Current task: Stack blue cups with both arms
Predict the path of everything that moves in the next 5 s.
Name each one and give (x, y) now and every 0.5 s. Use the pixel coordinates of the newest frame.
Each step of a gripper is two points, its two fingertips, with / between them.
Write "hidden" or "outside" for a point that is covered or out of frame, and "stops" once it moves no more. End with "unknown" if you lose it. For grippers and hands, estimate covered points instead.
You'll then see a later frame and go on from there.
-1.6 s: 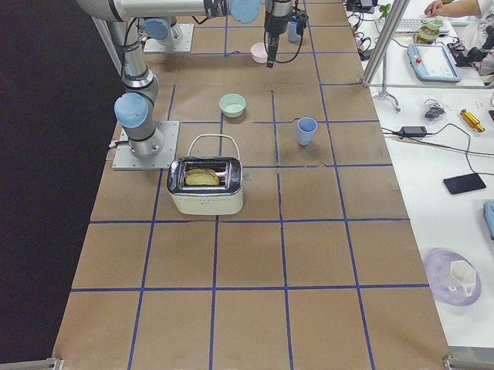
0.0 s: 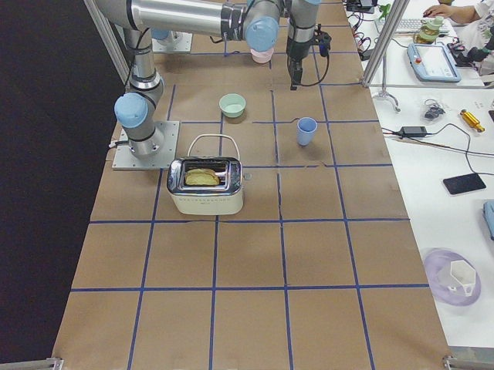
blue cup: (306, 131) (306, 131) (306, 131) (306, 131) (306, 131) (303, 122) (299, 109) (294, 102) (290, 97) (285, 92) (288, 85)
blue cup: hidden hidden (294, 29) (294, 29) (294, 29) hidden hidden hidden hidden (301, 74) (301, 74)
right gripper: (293, 90)/(296, 85) (311, 113)/(315, 109) (323, 132)/(329, 128) (317, 138)/(323, 133) (311, 143)/(316, 139) (306, 131)/(311, 128) (302, 113)/(305, 111) (298, 104)/(300, 103) (294, 99)/(296, 98) (289, 94)/(292, 93) (291, 87)/(294, 85)
left gripper: outside outside (287, 14)/(287, 11) (291, 24)/(291, 21) (295, 33)/(295, 30) (296, 35)/(297, 32) (298, 34)/(298, 32) (299, 42)/(300, 40) (300, 54)/(301, 52) (302, 67)/(303, 64) outside

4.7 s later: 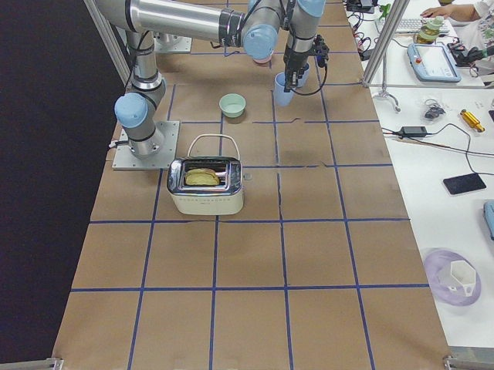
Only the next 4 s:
blue cup: (283, 89) (292, 80) (302, 71) (304, 61) (302, 54) (300, 56) (301, 63) stops
right gripper: (287, 92)/(289, 90) (295, 82)/(297, 81) (303, 73)/(305, 71) (305, 62)/(307, 60) (301, 54)/(303, 53) (299, 56)/(301, 55) (300, 63)/(302, 61) (304, 63)/(305, 60) (296, 62)/(298, 58)

